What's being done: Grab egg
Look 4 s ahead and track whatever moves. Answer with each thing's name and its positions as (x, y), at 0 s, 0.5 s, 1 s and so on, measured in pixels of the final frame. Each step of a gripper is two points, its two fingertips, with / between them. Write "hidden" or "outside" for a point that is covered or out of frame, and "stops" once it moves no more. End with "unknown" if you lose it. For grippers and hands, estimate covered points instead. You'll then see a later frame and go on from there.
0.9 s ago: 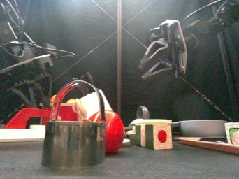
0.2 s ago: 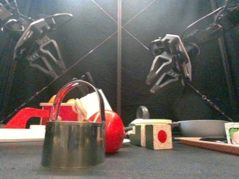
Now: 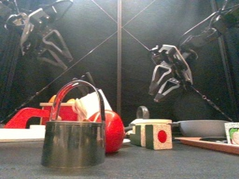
robot's left gripper: (65, 61)/(70, 51) (69, 61)/(75, 53) (66, 65)/(72, 57) (63, 62)/(68, 54) (63, 66)/(68, 58) (61, 69)/(67, 60) (60, 72)/(65, 64) (59, 73)/(65, 66) (58, 73)/(64, 67)
robot's right gripper: (150, 85)/(159, 96) (149, 86)/(159, 95) (146, 103)/(158, 106) (147, 101)/(159, 104) (147, 97)/(152, 100) (152, 107)/(154, 110) (154, 118)/(155, 119) (154, 123)/(155, 124) (154, 127)/(154, 128)

